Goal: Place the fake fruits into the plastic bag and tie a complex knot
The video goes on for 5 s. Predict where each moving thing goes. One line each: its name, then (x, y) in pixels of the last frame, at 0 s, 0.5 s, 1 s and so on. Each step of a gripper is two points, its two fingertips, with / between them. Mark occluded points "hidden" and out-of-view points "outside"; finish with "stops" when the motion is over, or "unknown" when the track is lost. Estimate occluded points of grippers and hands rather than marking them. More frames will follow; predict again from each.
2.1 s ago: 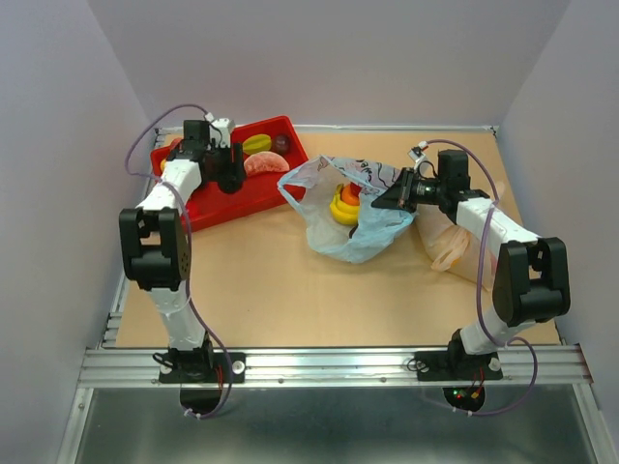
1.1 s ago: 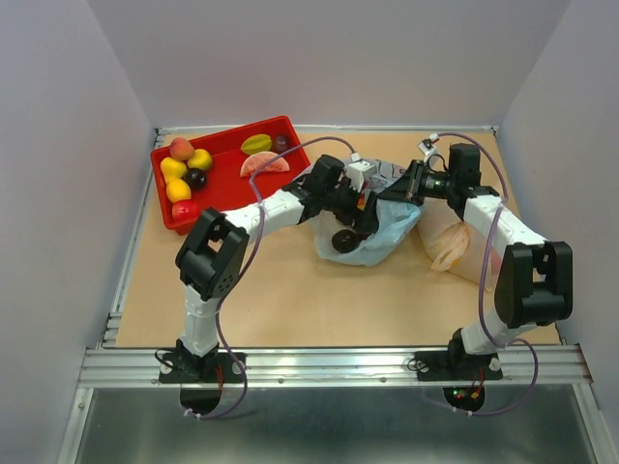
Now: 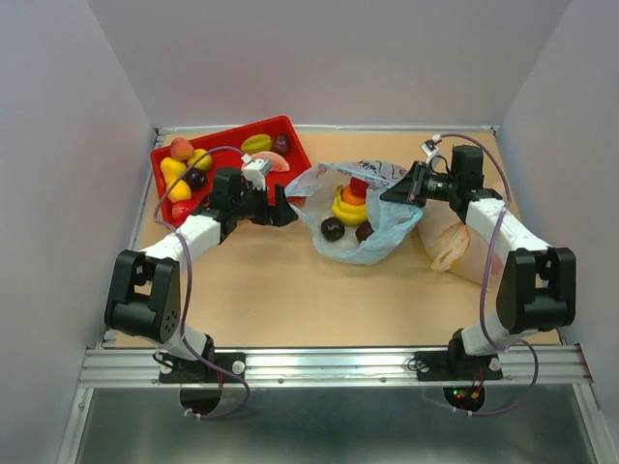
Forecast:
light blue plastic bag: (357, 211) (355, 209) (335, 221) (311, 238) (309, 241) (309, 241) (310, 223) (329, 197) (344, 192) (342, 204) (340, 212)
robot's left gripper: (276, 212)/(298, 215) (296, 207)/(296, 207) (312, 181)/(312, 181) (311, 180)/(311, 180) (307, 183)/(307, 183) (304, 185)/(304, 185) (297, 182)/(297, 182) (260, 112)/(260, 112) (281, 128)/(281, 128) (257, 129)/(257, 129) (260, 148)/(260, 148)
robot's right gripper: (380, 196)/(380, 196) (382, 198)/(382, 198) (390, 179)/(405, 182) (400, 229)/(418, 231) (381, 217)/(390, 224) (378, 215)/(383, 221) (373, 217)/(373, 217) (443, 114)/(443, 114) (429, 133)/(429, 133) (431, 138)/(431, 138) (428, 153)/(428, 153)

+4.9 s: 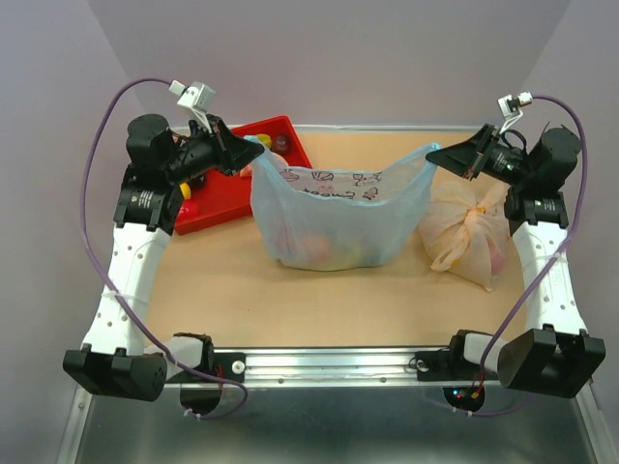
light blue plastic bag: (339, 213) (343, 209) (343, 212) (345, 212) (345, 218) (348, 223) (342, 225) (339, 225) (338, 221) (335, 227) (335, 232)
robot's left gripper: (262, 146)/(262, 146) (234, 107)/(262, 129) (325, 124)/(338, 157) (355, 165)/(361, 185) (364, 215)/(364, 236) (356, 229)/(356, 229) (348, 234)/(348, 234) (350, 235)/(350, 235) (342, 214)/(349, 229) (341, 173)/(370, 183) (347, 182)/(378, 182)
robot's right gripper: (428, 151)/(428, 151) (428, 154)/(428, 154) (427, 158)/(427, 158) (427, 158)/(427, 158) (427, 159)/(427, 159) (423, 164)/(423, 164) (414, 194)/(429, 187) (386, 212)/(397, 203) (379, 205)/(379, 205) (370, 210)/(370, 210) (363, 213)/(363, 213)

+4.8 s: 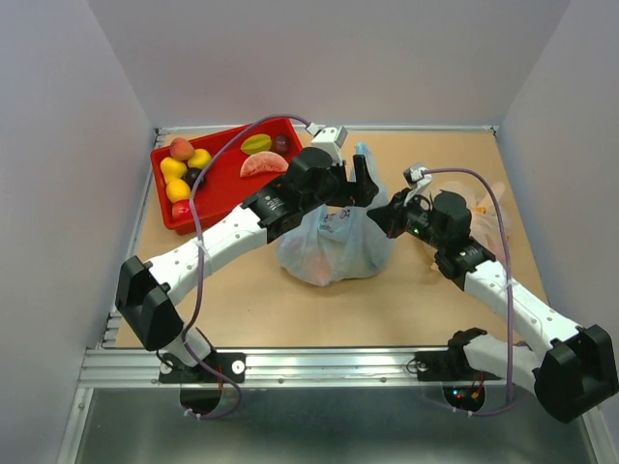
light blue plastic bag: (335, 230) (335, 234) (330, 240) (329, 239) (331, 236) (331, 237) (332, 238) (333, 242) stops
robot's left gripper: (345, 186)/(376, 188) (358, 192)/(378, 190) (370, 209)/(370, 209) (382, 215)/(382, 215) (362, 197)/(372, 202) (369, 211)/(391, 219) (351, 198)/(372, 201) (360, 205)/(383, 208) (375, 210)/(377, 211) (384, 217)/(384, 217) (385, 227)/(385, 227)
robot's right gripper: (367, 211)/(367, 211) (359, 217)/(359, 217) (354, 251)/(369, 232) (351, 237)/(358, 224) (356, 224)/(356, 224) (360, 219)/(360, 219) (361, 227)/(361, 227) (358, 230)/(358, 230) (353, 242)/(363, 231) (377, 235)/(383, 219) (371, 244)/(371, 221)

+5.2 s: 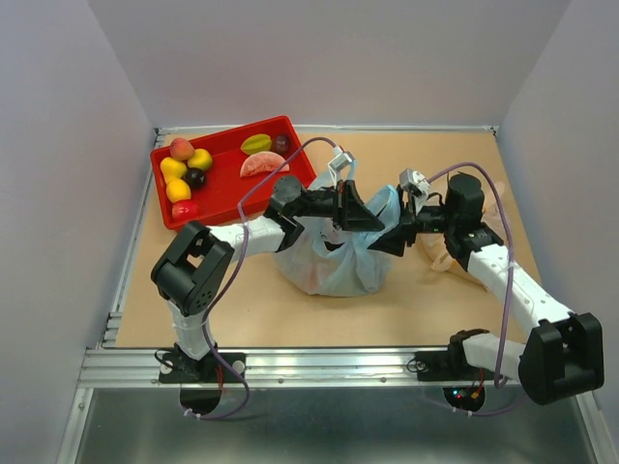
robot's left gripper: (385, 226)/(385, 226) (381, 208)/(381, 212) (328, 164)/(340, 178) (326, 185)/(349, 201) (320, 176)/(326, 196) (329, 193)/(331, 212) (330, 190)/(334, 208) (335, 195)/(335, 195) (295, 194)/(295, 194) (299, 212)/(299, 212) (292, 200)/(292, 200)
robot's right gripper: (364, 244)/(363, 223) (358, 228)/(358, 223) (358, 227)/(358, 227) (361, 226)/(361, 226) (361, 231)/(361, 231) (360, 231)/(360, 231) (361, 233)/(361, 233) (361, 231)/(361, 231) (382, 215)/(382, 215) (384, 221)/(384, 221) (386, 214)/(387, 215)

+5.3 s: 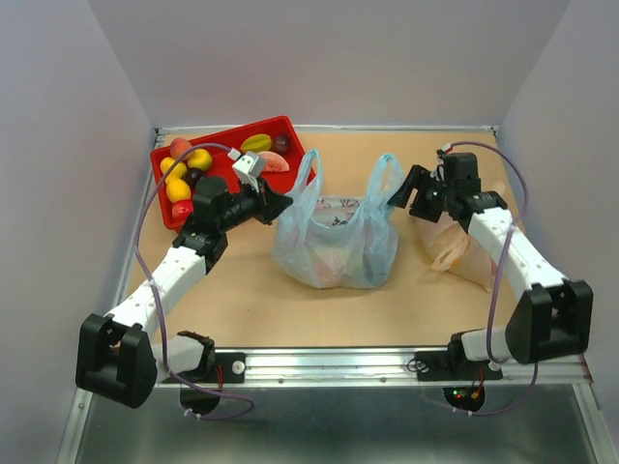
robot's left gripper: (292, 199)/(292, 199) (298, 199)/(298, 199) (302, 203)/(302, 203) (299, 200)/(299, 200) (296, 200)/(296, 200) (296, 198)/(296, 198) (297, 200)/(297, 200) (300, 208)/(300, 208) (303, 219)/(303, 219) (291, 187)/(301, 204) (312, 164)/(322, 194)
robot's right gripper: (389, 202)/(409, 211) (357, 212)/(376, 192) (337, 221)/(344, 190) (325, 218)/(328, 198) (324, 222)/(324, 202) (328, 237)/(331, 201) (324, 237)/(332, 203) (331, 223)/(341, 192) (327, 227)/(328, 208) (325, 232)/(325, 232) (324, 230)/(324, 230)

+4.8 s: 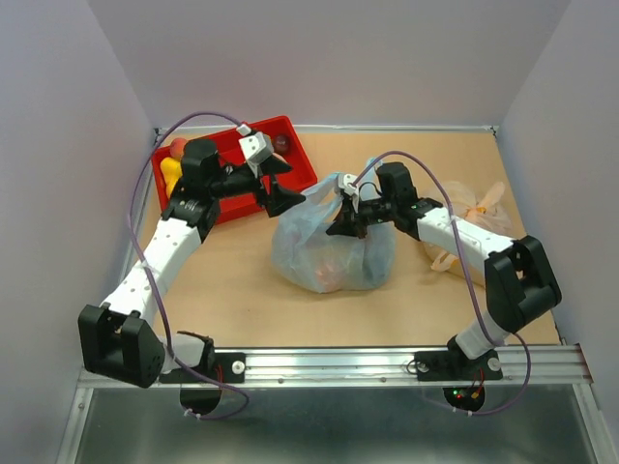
robot's left gripper: (294, 168)/(307, 196) (321, 172)/(328, 197) (288, 182)/(288, 182) (247, 177)/(247, 177) (251, 154)/(270, 161) (300, 127)/(316, 151) (322, 196)/(325, 202) (323, 220)/(323, 221) (252, 151)/(274, 168) (259, 220)/(281, 221) (284, 224)/(309, 219)
robot's right gripper: (325, 232)/(325, 232) (324, 232)/(324, 232) (327, 228)/(327, 228) (335, 240)/(335, 240) (339, 254)/(339, 254) (338, 243)/(338, 243) (339, 249)/(340, 217) (332, 243)/(335, 213) (329, 241)/(329, 241) (331, 246)/(331, 246) (325, 251)/(325, 251)

